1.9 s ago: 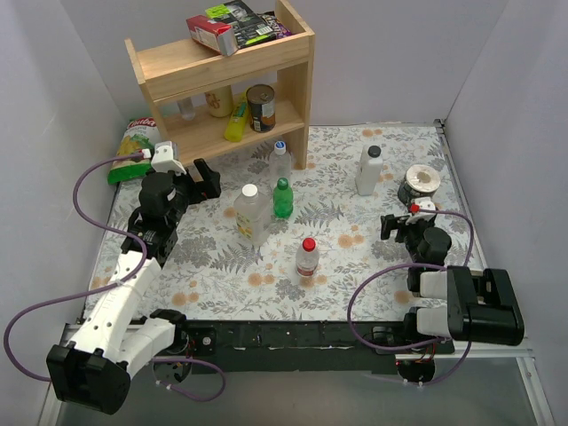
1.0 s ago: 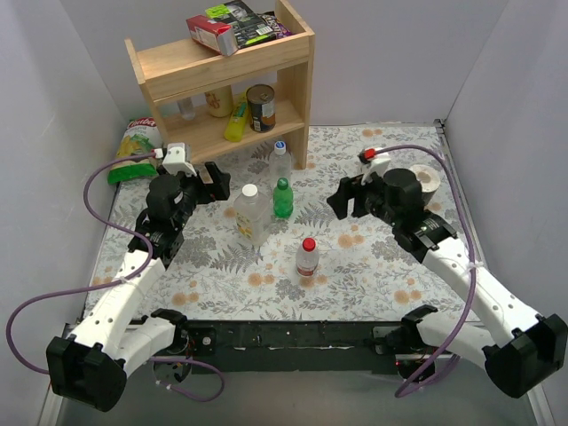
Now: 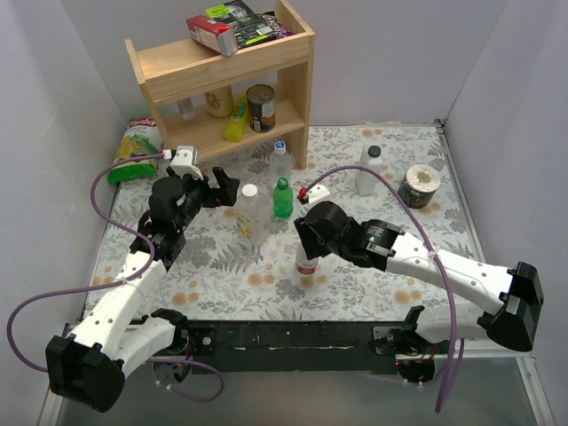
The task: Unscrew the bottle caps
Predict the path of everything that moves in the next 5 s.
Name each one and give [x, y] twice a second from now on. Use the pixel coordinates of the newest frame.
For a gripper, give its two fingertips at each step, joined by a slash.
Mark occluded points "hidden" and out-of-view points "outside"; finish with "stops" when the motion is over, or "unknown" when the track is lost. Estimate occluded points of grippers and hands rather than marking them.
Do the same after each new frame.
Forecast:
clear bottle with red label: [307, 259] [310, 250] [326, 220] [321, 213] [312, 217] [307, 219] [302, 222] stops
red bottle cap: hidden hidden hidden [338, 190] [326, 195] [321, 193] [316, 191] [314, 190] [314, 190] hidden [311, 190]
robot's left gripper: [208, 177]/[238, 179] [208, 176]/[238, 179] [291, 158]/[307, 186] [312, 209]/[321, 237] [312, 209]/[321, 236] [322, 224]/[324, 237] [316, 214]/[323, 224] [312, 213]/[321, 222] stops
robot's right gripper: [303, 244]/[320, 236] [303, 242]/[312, 237] [329, 206]/[338, 203] [330, 197]/[338, 193] [319, 203]/[325, 199] [315, 209]/[320, 204] [316, 187]/[330, 181] [314, 182]/[327, 179] [310, 183]/[322, 181] [309, 188]/[317, 187] [307, 188]/[314, 187]

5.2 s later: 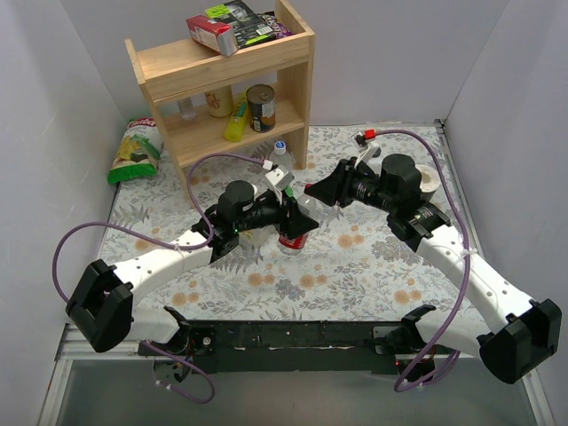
clear bottle with red label: [297, 224] [299, 233] [298, 246] [302, 245] [299, 233] [297, 226] [296, 227] [296, 229] [296, 230] [298, 237] [300, 242]
red bottle cap: [311, 190] [311, 199] [312, 214] [317, 214] [313, 201] [310, 193] hidden hidden [309, 197] [309, 203] [308, 209]
robot's left gripper: [311, 214]/[319, 223] [318, 224]/[320, 237] [320, 239]/[317, 253] [321, 237]/[320, 251] [316, 222]/[321, 235] [310, 214]/[318, 226] [311, 215]/[319, 227] [311, 217]/[319, 228] [310, 217]/[318, 228] [316, 225]/[319, 238] [319, 236]/[317, 251]
robot's right gripper: [306, 189]/[312, 187] [306, 201]/[309, 194] [310, 218]/[309, 209] [309, 222]/[310, 205] [313, 204]/[325, 187] [310, 189]/[328, 182] [303, 192]/[318, 187] [302, 192]/[313, 188] [303, 191]/[310, 189] [303, 199]/[307, 193] [303, 212]/[304, 203]

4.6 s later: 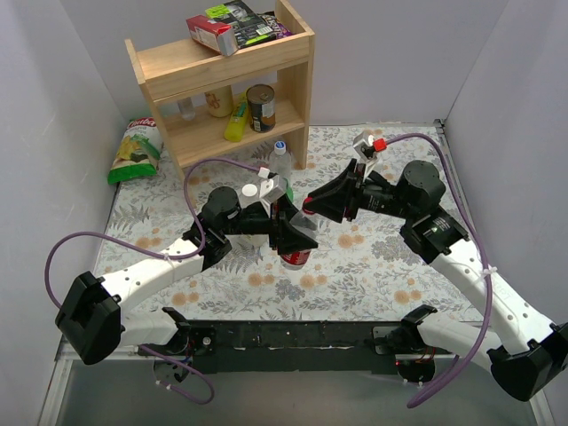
clear bottle with red label: [299, 240] [300, 243] [298, 235] [296, 226] [296, 225] [296, 225] [296, 225] [302, 240] [302, 247] [304, 245] [303, 235]
red bottle cap: [309, 205] [308, 210] [307, 202] [305, 192] [304, 191] [303, 191] [303, 191] [300, 209] [301, 215] [304, 213] [303, 203]
robot's left gripper: [318, 229]/[319, 244] [319, 235]/[318, 250] [315, 221]/[320, 235] [308, 213]/[317, 225] [308, 212]/[317, 224] [306, 213]/[316, 224] [307, 212]/[316, 224] [318, 231]/[319, 246] [318, 242]/[317, 258] [320, 235]/[321, 251] [315, 219]/[321, 233]
robot's right gripper: [303, 204]/[306, 197] [302, 211]/[303, 203] [302, 206]/[312, 193] [301, 196]/[314, 188] [298, 196]/[310, 190] [297, 194]/[307, 189] [298, 193]/[306, 189] [297, 213]/[300, 204] [299, 223]/[300, 213] [299, 227]/[304, 208] [307, 210]/[319, 194]

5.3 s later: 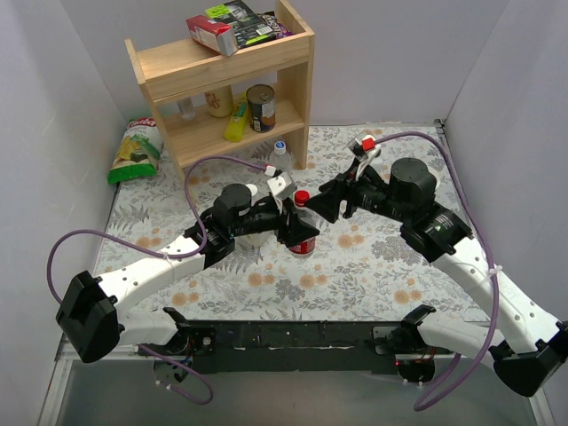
clear bottle with red label: [302, 229] [303, 227] [303, 227] [303, 227] [302, 231] [304, 247] [305, 243] [305, 231] stops
red bottle cap: [302, 197] [303, 195] [303, 195] [303, 195] [303, 199] [308, 211] [328, 198] hidden hidden hidden hidden
robot's left gripper: [312, 217]/[320, 230] [313, 216]/[321, 228] [313, 217]/[321, 229] [313, 218]/[321, 230] [314, 220]/[321, 233] [321, 242]/[319, 258] [323, 238]/[322, 254] [317, 220]/[322, 235] [318, 222]/[323, 237] stops
robot's right gripper: [304, 201]/[318, 188] [300, 195]/[310, 186] [297, 195]/[304, 188] [296, 197]/[304, 189] [297, 198]/[302, 192] [303, 217]/[302, 208] [320, 198]/[321, 189] [359, 198]/[367, 197] [382, 218]/[390, 221] [389, 213]/[397, 216] [391, 210]/[399, 214]

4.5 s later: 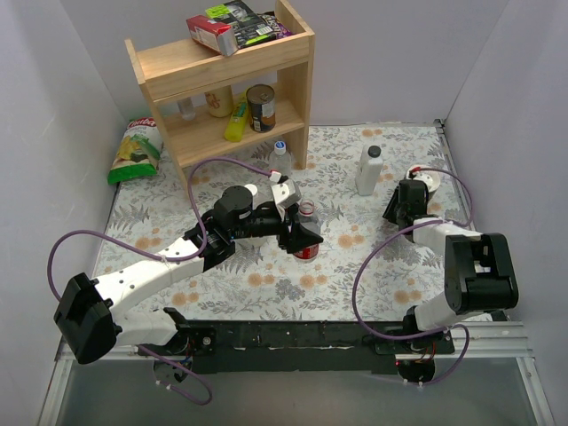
clear bottle with red label: [306, 232] [307, 232] [307, 232] [307, 233] [306, 239] [305, 240] [305, 240] [305, 240] [305, 240] [326, 230] [361, 209]
robot's left gripper: [318, 222]/[324, 238] [319, 224]/[324, 239] [319, 224]/[324, 239] [319, 224]/[325, 239] [318, 230]/[324, 244] [316, 231]/[323, 244] [315, 234]/[322, 247] [317, 230]/[324, 243] [316, 231]/[323, 244] [314, 220]/[328, 246] [281, 180]/[304, 195]
robot's right gripper: [389, 211]/[398, 214] [391, 210]/[399, 214] [387, 210]/[402, 216] [381, 185]/[398, 189] [327, 197]/[338, 189] [305, 213]/[315, 205] [304, 214]/[315, 207] [311, 213]/[323, 207] [304, 216]/[309, 212] [317, 212]/[325, 209] [359, 185]/[369, 183]

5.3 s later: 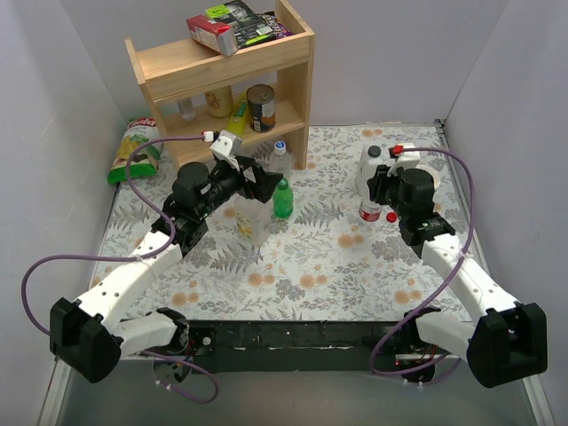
green plastic bottle: [283, 199] [283, 199] [283, 199] [283, 199] [283, 199] [283, 199] [283, 199] [283, 198] [296, 195] [316, 190] [313, 209]
robot's left gripper: [254, 159]/[282, 173] [247, 159]/[276, 171] [247, 160]/[276, 173] [247, 160]/[276, 173] [240, 160]/[270, 170] [235, 157]/[266, 167] [234, 156]/[265, 166] [233, 156]/[265, 166] [239, 155]/[269, 168] [294, 187]/[311, 216] [302, 198]/[317, 227]
robot's right gripper: [370, 180]/[380, 179] [369, 184]/[379, 183] [368, 184]/[378, 182] [363, 181]/[389, 176] [326, 154]/[350, 145] [281, 182]/[298, 174] [274, 185]/[290, 178] [279, 188]/[288, 184] [293, 187]/[301, 183] [320, 180]/[328, 176] [317, 198]/[323, 194]

